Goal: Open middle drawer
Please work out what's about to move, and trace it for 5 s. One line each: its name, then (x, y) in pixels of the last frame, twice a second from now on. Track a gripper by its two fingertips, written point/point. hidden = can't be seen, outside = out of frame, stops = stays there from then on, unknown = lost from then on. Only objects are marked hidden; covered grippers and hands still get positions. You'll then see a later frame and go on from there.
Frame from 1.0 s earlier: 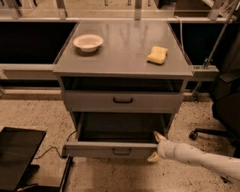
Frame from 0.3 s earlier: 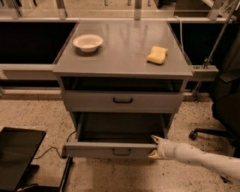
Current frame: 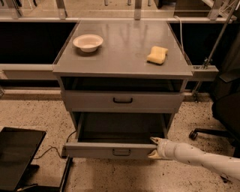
gray drawer with black handle: (121, 131) (121, 131) (121, 132) (122, 133) (121, 134) (121, 136) (122, 134) (122, 137) (121, 140) (122, 141) (122, 142)
robot gripper: (150, 138)/(148, 156) (150, 140)/(148, 157) (150, 142)/(149, 158) (150, 145)/(149, 159) (150, 146)/(149, 161) (151, 148)/(149, 164) (153, 147)/(150, 161) (153, 151)/(150, 165) (154, 155)/(150, 169) (154, 156)/(150, 171) (156, 157)/(150, 171)

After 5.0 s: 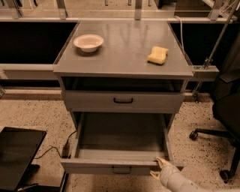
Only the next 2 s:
robot gripper: (156, 157)/(150, 171) (156, 160)/(150, 174) (157, 162)/(150, 177) stops

